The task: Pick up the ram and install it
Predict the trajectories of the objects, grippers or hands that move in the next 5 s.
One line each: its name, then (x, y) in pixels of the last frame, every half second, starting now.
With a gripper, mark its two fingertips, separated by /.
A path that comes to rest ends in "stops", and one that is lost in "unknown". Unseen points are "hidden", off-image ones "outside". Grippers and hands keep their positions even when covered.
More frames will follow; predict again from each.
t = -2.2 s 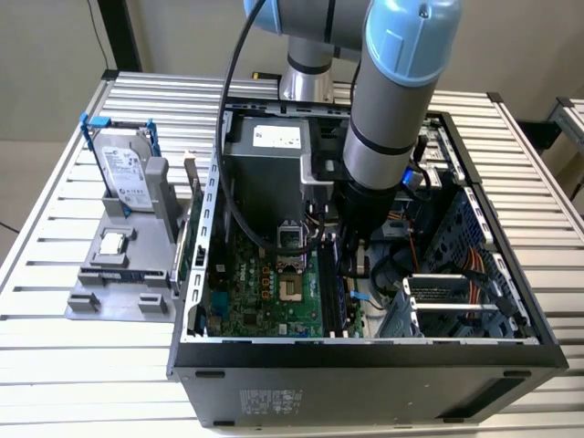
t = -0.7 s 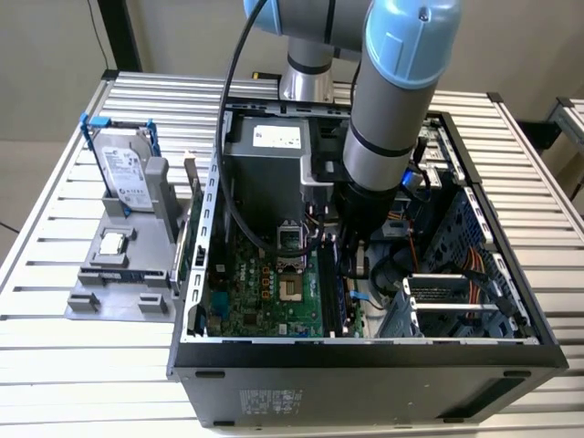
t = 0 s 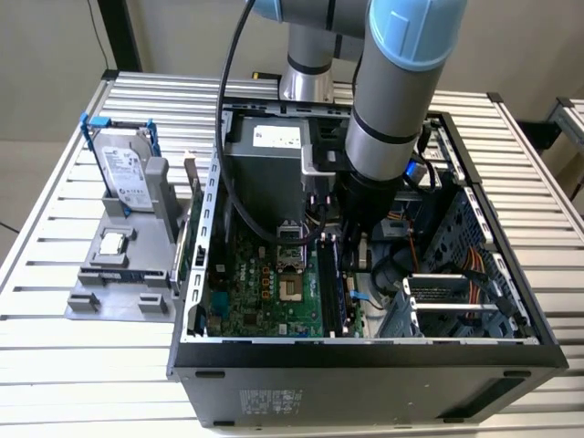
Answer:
black robot gripper: (342, 271)/(349, 271) (342, 270)/(349, 270) (343, 268)/(349, 268) (344, 265)/(350, 265) (344, 262)/(351, 262) (345, 259)/(351, 259) (346, 256)/(352, 256) (347, 254)/(353, 254) (347, 251)/(354, 251) (348, 249)/(354, 249) (348, 247)/(355, 247)

